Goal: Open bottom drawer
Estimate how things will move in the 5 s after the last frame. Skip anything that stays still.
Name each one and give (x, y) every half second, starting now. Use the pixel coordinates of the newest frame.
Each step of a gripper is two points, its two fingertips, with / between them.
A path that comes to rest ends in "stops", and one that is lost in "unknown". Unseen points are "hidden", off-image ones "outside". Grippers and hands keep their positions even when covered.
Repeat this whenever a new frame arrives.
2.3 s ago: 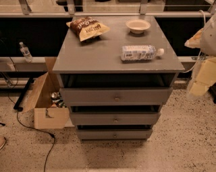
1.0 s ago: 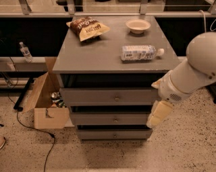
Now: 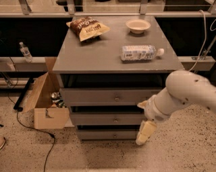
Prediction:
robot gripper: (137, 105)/(138, 143) (136, 117)/(139, 153) (134, 125)/(137, 157) (133, 126)/(138, 157) (133, 128)/(140, 158) (133, 131)/(141, 159) (133, 132)/(139, 159) (133, 132)/(138, 158) (134, 129)/(138, 155) (135, 127)/(139, 152) (135, 126)/(138, 150)

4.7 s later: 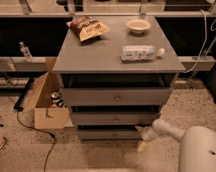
robot gripper: (135, 126)/(139, 151) (135, 126)/(138, 150) (137, 125)/(137, 148) (135, 126)/(135, 146) (134, 127)/(132, 143) (134, 131)/(133, 141) (133, 134)/(133, 139) (134, 133)/(134, 141) (134, 130)/(134, 146) (135, 128)/(135, 151) (132, 128)/(134, 154)

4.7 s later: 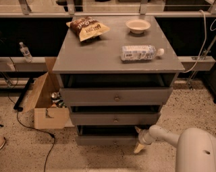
grey drawer with knob: (114, 135) (114, 135) (115, 137) (115, 139) (115, 143) (115, 146) (115, 147) (115, 148) (115, 149) (115, 150) (115, 151)
robot gripper: (135, 127)/(135, 153) (131, 129)/(133, 155) (129, 133)/(132, 153) (128, 138)/(130, 149) (129, 147)/(130, 155) (130, 153)/(132, 161) (131, 155)/(132, 163) (131, 156)/(133, 165) (132, 157)/(133, 166) (133, 158)/(134, 168) (136, 160)/(138, 171)

